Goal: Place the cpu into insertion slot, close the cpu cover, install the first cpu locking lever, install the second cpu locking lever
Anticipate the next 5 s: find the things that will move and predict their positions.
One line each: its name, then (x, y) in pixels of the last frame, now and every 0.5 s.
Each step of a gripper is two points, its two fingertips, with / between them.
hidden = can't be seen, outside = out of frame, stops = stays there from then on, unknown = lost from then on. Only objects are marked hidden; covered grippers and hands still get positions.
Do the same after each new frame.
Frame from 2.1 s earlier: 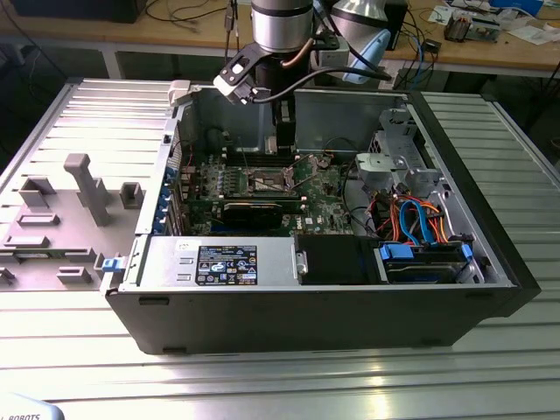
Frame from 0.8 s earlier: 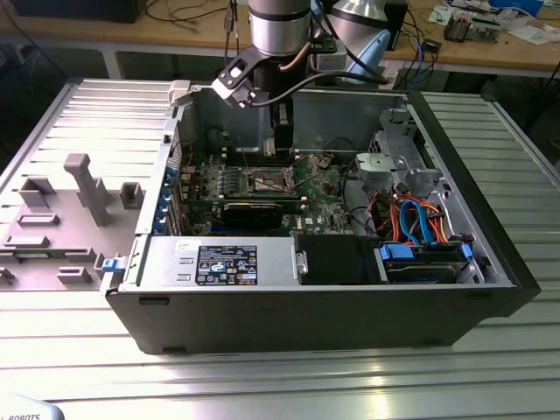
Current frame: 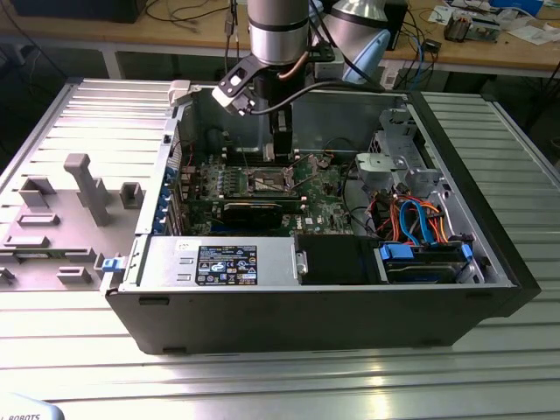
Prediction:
silver CPU chip: (278, 152) (278, 153) (278, 153) (278, 153) (278, 156) (277, 160) (277, 162) stops
gripper: (281, 162)/(279, 145) (281, 163)/(279, 146) (281, 163)/(279, 146) (281, 163)/(279, 146) (280, 166)/(279, 149) (280, 170)/(278, 153) (279, 172)/(278, 156) stops

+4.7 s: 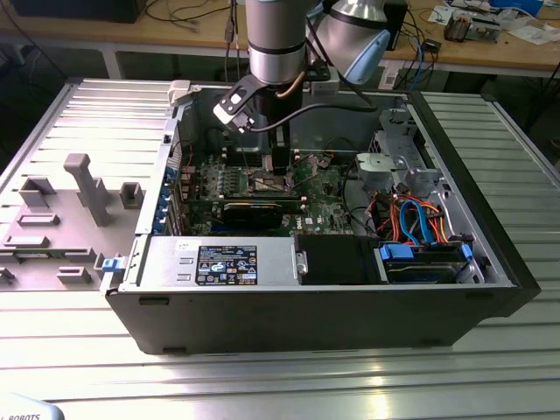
silver CPU chip: (277, 163) (274, 165) (272, 169) (270, 173) (269, 174) (269, 174) (269, 174) (269, 174) (269, 175) stops
gripper: (279, 174)/(277, 157) (277, 175)/(275, 159) (273, 181)/(272, 164) (272, 184)/(271, 167) (271, 184)/(270, 167) (271, 185)/(270, 168) (271, 185)/(270, 168) (271, 185)/(270, 169) (271, 186)/(270, 169) (271, 190)/(270, 173) (271, 191)/(270, 174)

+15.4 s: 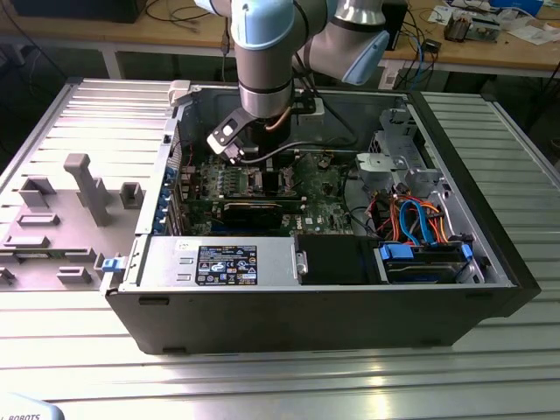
gripper: (271, 195)/(269, 173) (271, 194)/(270, 172) (271, 191)/(269, 169) (270, 189)/(269, 167) (270, 187)/(269, 169) (269, 178)/(269, 175) stops

